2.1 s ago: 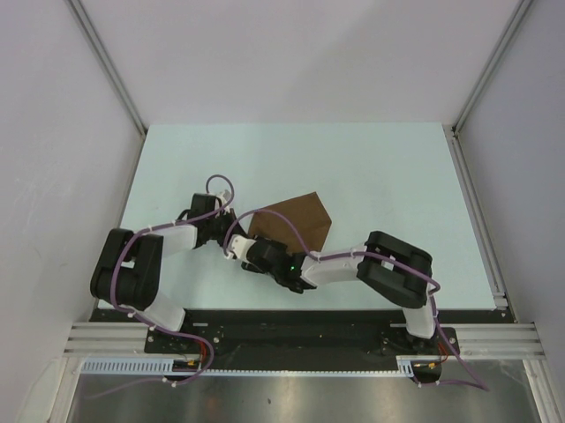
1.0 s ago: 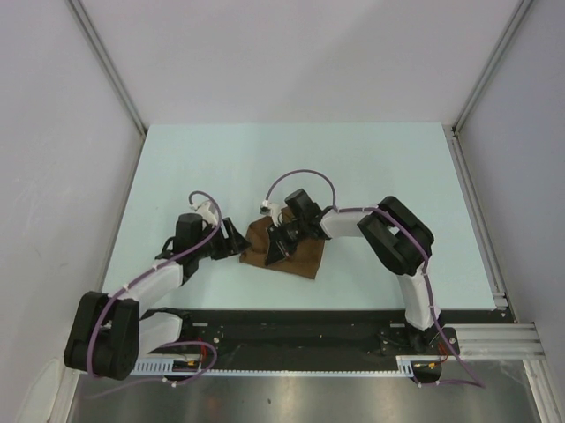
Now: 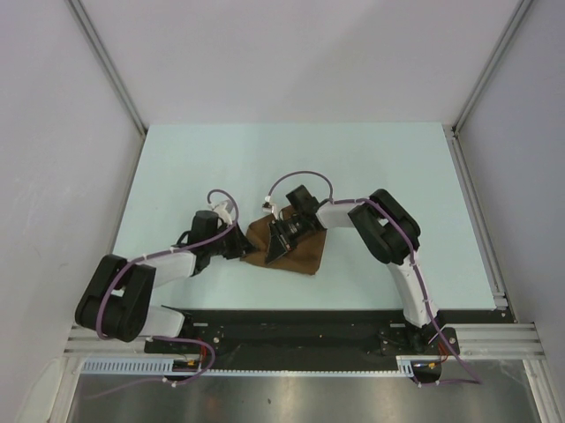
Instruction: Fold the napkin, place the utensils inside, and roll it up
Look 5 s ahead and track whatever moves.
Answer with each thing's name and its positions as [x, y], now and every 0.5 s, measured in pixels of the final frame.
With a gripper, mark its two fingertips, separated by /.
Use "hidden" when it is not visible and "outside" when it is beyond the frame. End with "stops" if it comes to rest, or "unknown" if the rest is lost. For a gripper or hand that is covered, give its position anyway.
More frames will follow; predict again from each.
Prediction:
robot's left gripper: [255, 248]/[255, 248] [257, 246]/[257, 246] [258, 246]/[258, 246] [258, 245]/[258, 245] [236, 222]/[251, 217] [246, 238]/[254, 236] [252, 239]/[252, 239] [253, 237]/[253, 237] [254, 236]/[254, 236] [255, 234]/[255, 234] [247, 223]/[261, 218]
robot's right gripper: [267, 264]/[268, 264] [271, 256]/[280, 251] [275, 272]/[284, 257] [278, 263]/[280, 259] [279, 261]/[280, 260] [279, 259]/[280, 259] [279, 259]/[280, 259] [281, 249]/[292, 243] [276, 265]/[286, 248] [280, 264]/[289, 247] [286, 248]/[289, 244]

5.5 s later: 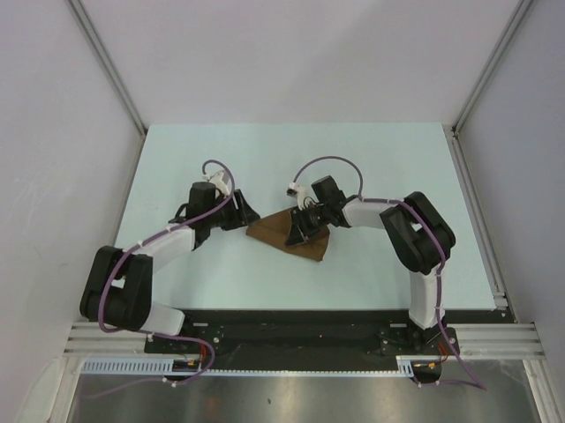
robot's left gripper: [246, 220]/[258, 217] [256, 225]/[263, 223] [264, 222]/[264, 222] [266, 221]/[266, 221] [267, 220]/[267, 220] [265, 213]/[275, 209] [257, 202]/[270, 198] [253, 222]/[267, 217] [261, 223]/[261, 223] stops
robot's right gripper: [287, 245]/[289, 244] [288, 244]/[290, 243] [286, 238]/[296, 235] [275, 244]/[287, 228] [281, 248]/[291, 233] [286, 244]/[296, 229] [289, 235]/[295, 227] [285, 235]/[289, 232] [281, 239]/[288, 234] [279, 221]/[292, 210] [269, 240]/[281, 226]

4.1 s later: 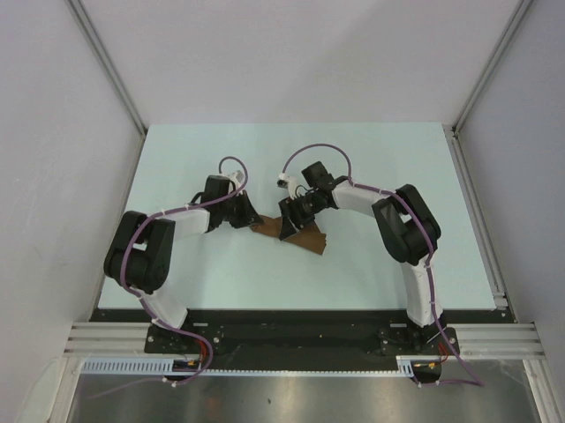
brown napkin: [291, 233] [291, 233] [291, 233] [292, 231] [294, 226] [295, 222] [296, 221] [294, 223] stops
robot's left gripper: [262, 222]/[262, 221] [264, 220]/[264, 220] [264, 220]/[264, 220] [258, 214]/[270, 211] [253, 211]/[267, 206] [253, 222]/[267, 217] [260, 218]/[272, 214] [254, 218]/[267, 213] [251, 217]/[264, 214] [261, 215]/[262, 215] [265, 213]/[265, 213]
robot's right gripper: [281, 238]/[289, 232] [273, 224]/[286, 210] [271, 241]/[282, 227] [274, 240]/[286, 226] [279, 235]/[290, 222] [282, 228]/[292, 219] [284, 224]/[289, 220] [280, 229]/[284, 226] [280, 230]/[283, 228] [279, 231]/[284, 228] [284, 217]/[296, 208]

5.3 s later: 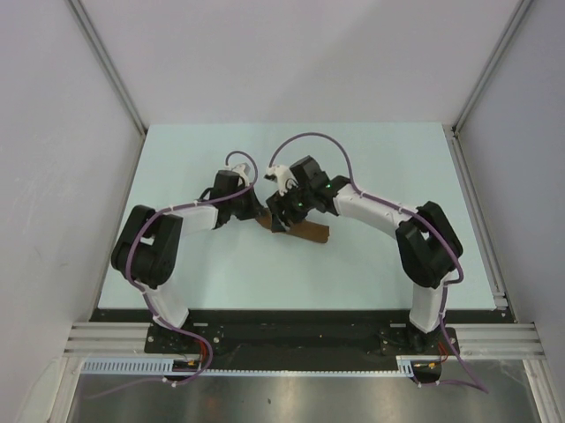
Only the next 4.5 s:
robot's left gripper: [265, 212]/[265, 212] [265, 211]/[267, 211] [255, 202]/[272, 198] [236, 189]/[254, 184] [223, 187]/[241, 180] [214, 187]/[232, 179] [209, 186]/[227, 178] [206, 187]/[225, 179] [185, 185]/[208, 176] [180, 192]/[206, 190]
robot's right gripper: [273, 229]/[285, 218] [279, 235]/[291, 224] [282, 228]/[294, 219] [278, 231]/[290, 217] [283, 234]/[294, 218] [288, 228]/[296, 214] [289, 222]/[297, 212] [283, 225]/[297, 210] [289, 195]/[308, 182] [361, 192]/[387, 192]

